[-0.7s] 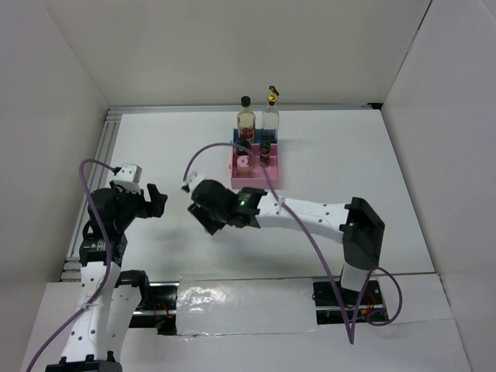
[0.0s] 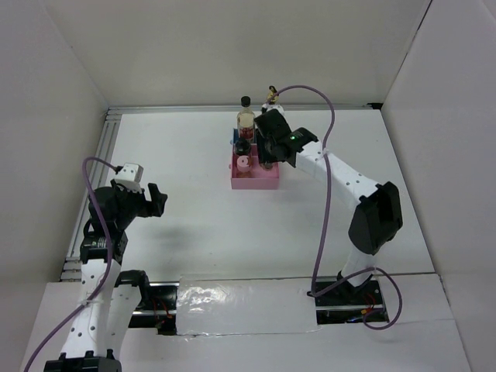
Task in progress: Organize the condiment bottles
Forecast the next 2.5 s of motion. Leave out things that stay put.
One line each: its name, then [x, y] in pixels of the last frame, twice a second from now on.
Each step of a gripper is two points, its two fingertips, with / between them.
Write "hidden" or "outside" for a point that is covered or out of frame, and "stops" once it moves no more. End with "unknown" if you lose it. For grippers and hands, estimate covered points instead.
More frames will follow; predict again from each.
robot's right gripper: [264, 156]/[277, 155] [262, 165]/[274, 163] [258, 167]/[273, 165] [254, 159]/[279, 155] [353, 151]/[378, 165] [351, 156]/[374, 170]

